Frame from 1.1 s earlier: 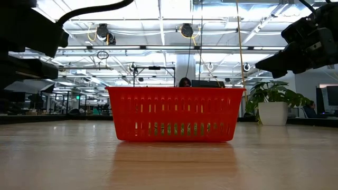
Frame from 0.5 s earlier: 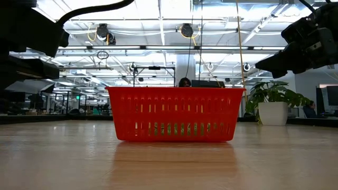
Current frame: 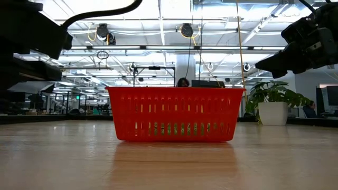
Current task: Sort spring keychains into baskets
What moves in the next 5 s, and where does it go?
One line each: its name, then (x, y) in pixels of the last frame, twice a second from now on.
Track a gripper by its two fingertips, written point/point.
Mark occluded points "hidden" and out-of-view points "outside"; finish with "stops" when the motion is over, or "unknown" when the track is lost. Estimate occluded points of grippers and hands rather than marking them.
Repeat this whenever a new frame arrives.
yellow spring keychain: hidden (59, 78) (102, 68) (145, 57) (171, 51) hidden hidden hidden hidden hidden hidden
robot's left gripper: outside (66, 87)/(64, 87) (130, 49)/(129, 49) (161, 48)/(161, 48) (176, 69)/(176, 69) (171, 102)/(171, 103) (171, 102)/(171, 102) (171, 102)/(171, 103) (172, 102)/(172, 102) (171, 102)/(172, 102) (159, 86)/(160, 85)

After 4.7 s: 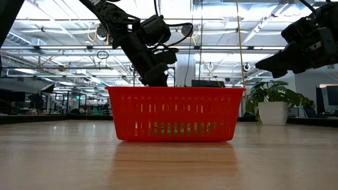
robot's left gripper: (170, 102)/(172, 103) (152, 63)/(152, 60) (121, 37)/(117, 31) (93, 40)/(90, 34) (88, 53)/(86, 47) (89, 58)/(89, 54) stops

